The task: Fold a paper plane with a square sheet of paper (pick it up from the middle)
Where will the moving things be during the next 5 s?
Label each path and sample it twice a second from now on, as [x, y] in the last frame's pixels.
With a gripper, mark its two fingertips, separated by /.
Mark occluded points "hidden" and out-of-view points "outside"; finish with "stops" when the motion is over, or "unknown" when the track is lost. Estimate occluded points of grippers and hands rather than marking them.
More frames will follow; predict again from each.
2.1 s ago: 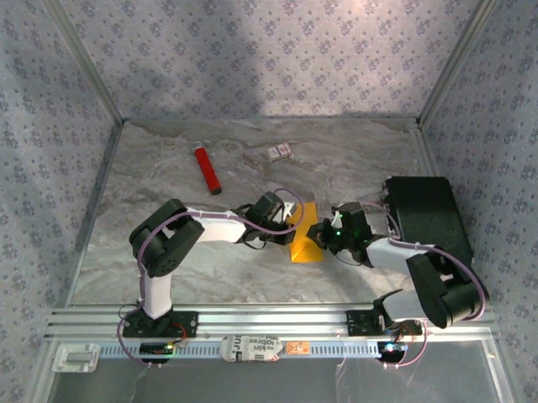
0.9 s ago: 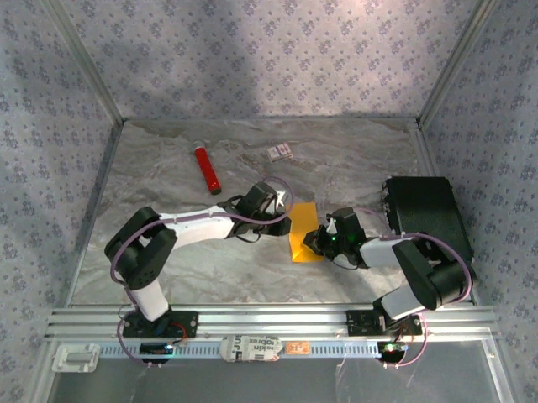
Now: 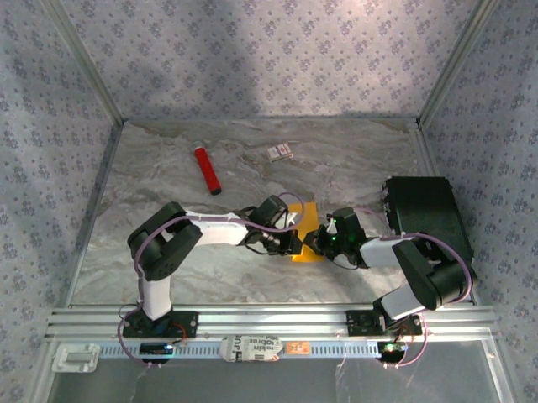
robot's left gripper: [302, 253]/[302, 253] [299, 255]/[299, 255] [295, 258]/[295, 258] [288, 262]/[288, 262] [300, 253]/[300, 253] [294, 261]/[294, 261] [297, 252]/[297, 252] stops

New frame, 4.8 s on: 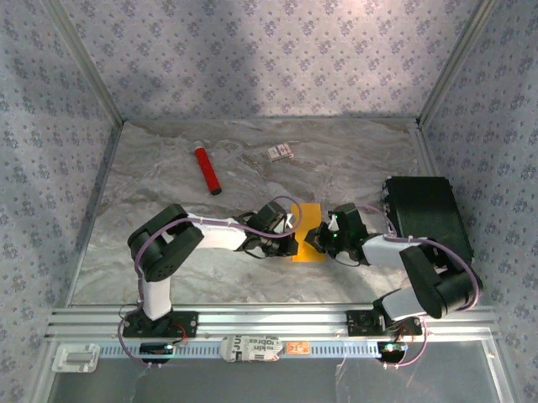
robot's left gripper: [297, 253]/[297, 253] [297, 253]/[297, 253] [297, 253]/[297, 253] [296, 252]/[297, 252] [308, 243]/[308, 243] [302, 252]/[302, 252] [303, 250]/[304, 250] [300, 255]/[300, 255] [295, 255]/[296, 255] [306, 232]/[307, 232] [298, 241]/[299, 241]
robot's right gripper: [305, 240]/[305, 240] [321, 227]/[321, 227] [310, 227]/[311, 228] [314, 233]/[314, 234] [315, 234]/[315, 234] [315, 234]/[315, 234] [315, 234]/[315, 234] [315, 234]/[315, 234] [315, 233]/[316, 234] [323, 227]/[327, 231] [319, 245]/[326, 251]

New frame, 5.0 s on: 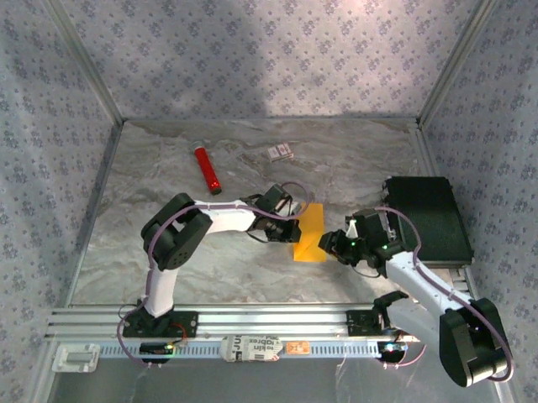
robot's right gripper: [319, 245]/[326, 250] [320, 248]/[329, 256] [319, 249]/[329, 257] [313, 249]/[323, 256] [313, 249]/[323, 256] [306, 242]/[316, 249] [311, 230]/[319, 238] [312, 229]/[319, 237] [314, 229]/[319, 235] [315, 229]/[318, 233] [316, 228]/[316, 228]

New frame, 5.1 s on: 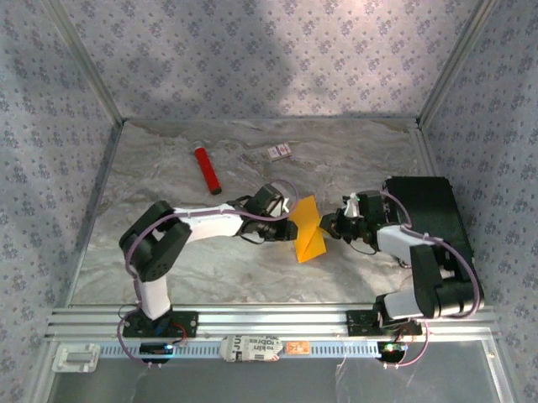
orange sheet of paper: [307, 229] [327, 212] [325, 225] [290, 228] stops
robot's left gripper: [290, 237]/[296, 237] [260, 224]/[273, 222] [224, 217]/[238, 213] [206, 220]/[221, 214] [241, 232]/[253, 229] [258, 232]/[268, 228] [262, 235]/[272, 230] [268, 234]/[275, 230] [271, 234]/[276, 230] stops
robot's right gripper: [317, 225]/[318, 225] [332, 208]/[333, 208] [322, 213]/[323, 213] [267, 226]/[276, 224] [310, 226]/[314, 228] [297, 227]/[298, 228] [297, 234]/[298, 235] [297, 234]/[298, 235] [297, 234]/[298, 235] [297, 234]/[298, 234] [294, 226]/[302, 230]

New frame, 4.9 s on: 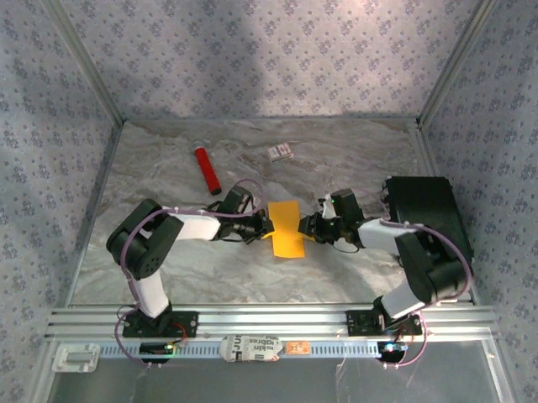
orange sheet of paper: [286, 229] [283, 229] [282, 228] [282, 228] [282, 228] [282, 228] [282, 228] [281, 230] [277, 237] [276, 242] [276, 243]
robot's left gripper: [275, 231]/[275, 231] [271, 231]/[271, 231] [271, 229]/[271, 229] [271, 229]/[271, 229] [271, 229]/[271, 229] [271, 229]/[271, 229] [271, 229]/[271, 229] [256, 223]/[264, 216] [261, 210]/[264, 207] [277, 221]/[278, 221] [277, 227]/[277, 227]
robot's right gripper: [297, 230]/[301, 233] [278, 243]/[290, 237] [269, 261]/[279, 246] [271, 253]/[278, 243] [275, 252]/[279, 247] [275, 251]/[278, 247] [276, 249]/[277, 248] [275, 247]/[276, 247] [271, 255]/[272, 255] [271, 259]/[271, 259] [275, 255]/[275, 255]

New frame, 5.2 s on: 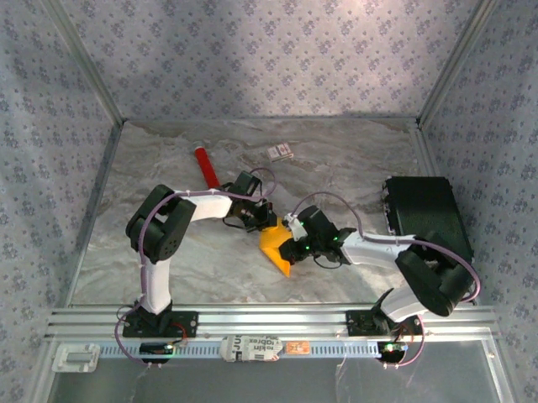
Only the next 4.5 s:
robot's left gripper: [277, 227]/[277, 227] [277, 227]/[277, 227] [277, 227]/[277, 227] [277, 227]/[277, 227] [277, 227]/[277, 227] [277, 227]/[277, 227] [277, 227]/[277, 227] [277, 227]/[277, 227] [275, 227]/[278, 226] [265, 217]/[271, 214]

